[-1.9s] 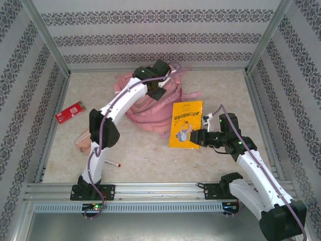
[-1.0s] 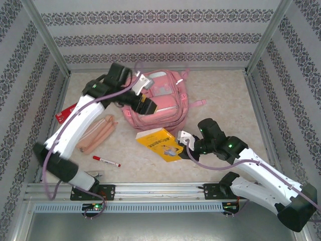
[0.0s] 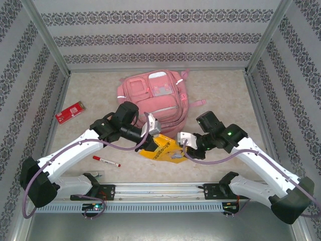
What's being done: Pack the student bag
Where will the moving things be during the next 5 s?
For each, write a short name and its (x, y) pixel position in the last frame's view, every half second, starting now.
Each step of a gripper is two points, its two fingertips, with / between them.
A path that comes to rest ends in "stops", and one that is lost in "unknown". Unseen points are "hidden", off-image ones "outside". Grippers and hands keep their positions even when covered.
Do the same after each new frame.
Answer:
yellow book: (164, 149) (167, 123) (173, 111) (177, 111) (176, 108) (188, 109) (204, 111) (208, 114) (201, 117) (193, 126) (180, 135)
robot's left gripper: (163, 146)/(163, 147) (158, 114)/(160, 115) (163, 110)/(163, 109) (166, 110)/(166, 110) (164, 109)/(164, 108) (158, 120)/(161, 114) (147, 121)/(159, 131) (150, 116)/(161, 126) (154, 116)/(159, 121) (157, 110)/(157, 110) (159, 96)/(159, 96)
robot's right gripper: (182, 154)/(182, 151) (194, 120)/(206, 112) (179, 118)/(184, 125) (174, 118)/(176, 128) (179, 113)/(180, 117) (179, 110)/(179, 110) (208, 112)/(209, 112) (209, 118)/(210, 119) (204, 120)/(204, 121) (195, 131)/(196, 131) (186, 137)/(187, 137)

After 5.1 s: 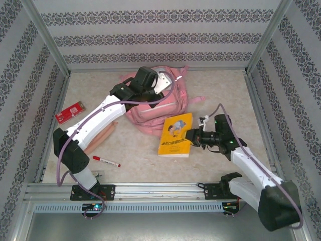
pink backpack: (155, 101) (154, 101) (154, 101) (154, 101) (154, 101) (154, 101) (154, 101) (156, 104) (160, 107) stops
yellow book: (176, 136) (184, 118) (196, 117) (195, 119) (195, 120) (195, 121) (194, 122) (186, 128) (171, 123) (156, 109) (153, 105)
robot's left gripper: (160, 93)/(160, 93) (161, 103)/(165, 112) (159, 124)/(161, 129) (161, 122)/(163, 125) (162, 117)/(165, 123) (162, 115)/(165, 121) (164, 123)/(164, 123) (164, 98)/(164, 98) (164, 87)/(164, 87) (167, 90)/(167, 90) (166, 90)/(166, 90)
robot's right gripper: (182, 137)/(182, 137) (188, 120)/(189, 121) (200, 119)/(201, 119) (200, 120)/(201, 121) (200, 122)/(200, 122) (200, 122)/(200, 123) (199, 123)/(200, 124) (197, 127)/(198, 128) (172, 129)/(172, 129) (159, 111)/(159, 111) (156, 105)/(159, 109)

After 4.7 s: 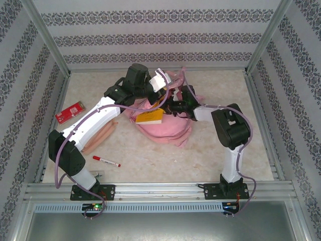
pink backpack: (161, 107) (160, 108) (159, 109) (159, 109) (158, 109) (157, 108) (156, 109) (155, 109) (156, 108) (164, 105) (175, 104)
yellow book: (153, 105) (153, 105) (154, 104) (154, 104) (155, 100) (156, 95) hidden hidden hidden hidden hidden
robot's left gripper: (167, 89)/(167, 89) (166, 90)/(166, 90) (166, 91)/(166, 91) (166, 91)/(166, 91) (166, 91)/(166, 91) (165, 90)/(165, 91) (164, 98)/(167, 105) (133, 106)/(148, 109) (117, 125)/(131, 121) (142, 119)/(153, 118) (135, 123)/(149, 121)
robot's right gripper: (156, 107)/(157, 108) (159, 105)/(164, 110) (159, 124)/(164, 125) (156, 126)/(158, 126) (168, 113)/(169, 114) (172, 104)/(173, 105) (187, 104)/(190, 107) (180, 119)/(187, 118) (158, 133)/(166, 129) (187, 123)/(195, 124) (183, 122)/(191, 120)

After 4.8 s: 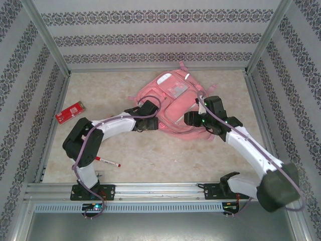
pink backpack: (174, 104) (177, 103) (180, 102) (177, 101) (180, 104) (182, 105) (182, 105) (182, 105) (182, 105) (179, 102) (178, 100)
robot's left gripper: (141, 125)/(154, 124) (142, 119)/(151, 115) (152, 118)/(153, 118) (159, 124)/(159, 124) (163, 130)/(163, 130) (165, 129)/(165, 129) (165, 129)/(165, 129) (165, 129)/(166, 128) (164, 128)/(164, 127) (153, 120)/(153, 120) (145, 107)/(150, 105)
robot's right gripper: (186, 117)/(194, 117) (178, 129)/(185, 126) (169, 135)/(174, 134) (179, 126)/(182, 125) (175, 147)/(180, 141) (170, 141)/(176, 135) (170, 136)/(174, 132) (172, 132)/(172, 131) (175, 133)/(175, 133) (186, 132)/(186, 132) (175, 137)/(175, 137)

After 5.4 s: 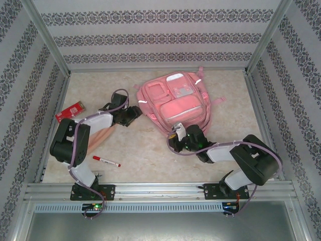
pink backpack: (175, 102) (175, 103) (171, 101) (169, 99) (169, 100) (170, 102) (169, 103) (168, 101) (170, 100) (175, 103) (176, 105)
robot's left gripper: (134, 120)/(141, 114) (158, 130)/(164, 126) (156, 124)/(157, 124) (144, 112)/(144, 112) (133, 108)/(138, 105) (142, 128)/(149, 124) (150, 129)/(152, 127) (143, 121)/(143, 121) (139, 107)/(139, 107) (132, 118)/(138, 113) (147, 125)/(154, 120)
robot's right gripper: (167, 139)/(167, 139) (165, 141)/(165, 141) (167, 138)/(167, 138) (176, 133)/(176, 133) (168, 136)/(168, 136) (163, 139)/(163, 139) (160, 141)/(160, 141) (170, 133)/(170, 133) (175, 134)/(175, 134) (168, 136)/(168, 136) (161, 140)/(161, 140)

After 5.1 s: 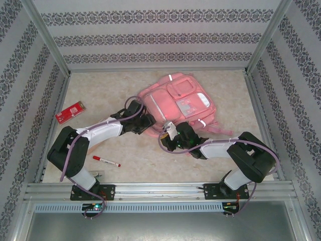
pink backpack: (176, 105) (176, 105) (176, 103) (177, 100) (176, 100) (173, 104) (169, 104) stops
robot's left gripper: (146, 128)/(154, 123) (147, 128)/(149, 127) (142, 125)/(142, 125) (132, 130)/(139, 127) (141, 135)/(154, 127) (141, 128)/(152, 118) (148, 134)/(150, 131) (144, 125)/(144, 124) (146, 127)/(147, 127) (144, 131)/(151, 126) (129, 124)/(141, 122)
robot's right gripper: (161, 139)/(161, 139) (161, 139)/(161, 139) (176, 133)/(176, 133) (189, 129)/(189, 129) (169, 130)/(169, 130) (162, 137)/(162, 137) (160, 139)/(160, 139) (172, 132)/(172, 132) (175, 131)/(178, 131) (189, 124)/(193, 124) (174, 125)/(178, 125)

